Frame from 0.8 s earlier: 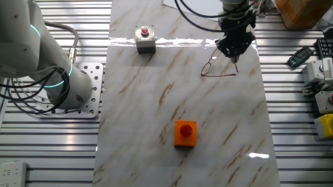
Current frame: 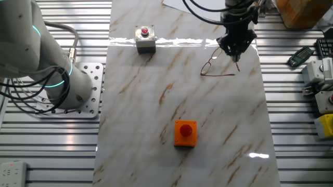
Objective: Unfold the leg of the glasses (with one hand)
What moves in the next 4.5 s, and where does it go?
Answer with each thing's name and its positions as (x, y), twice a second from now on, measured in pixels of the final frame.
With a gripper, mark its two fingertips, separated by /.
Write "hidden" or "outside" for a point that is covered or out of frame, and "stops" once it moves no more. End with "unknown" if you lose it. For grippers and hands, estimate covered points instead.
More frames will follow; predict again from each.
thin-framed brown glasses: (219, 61) (218, 57) (218, 56) (218, 57) (218, 59) (218, 62) (222, 68) stops
gripper: (236, 60)/(236, 60) (237, 57)/(237, 57) (236, 56)/(237, 56) (236, 57)/(237, 57) (235, 63)/(236, 63) (236, 65)/(237, 65) (233, 67)/(241, 64) (229, 67)/(245, 64) (230, 65)/(242, 66) (229, 61)/(239, 66)

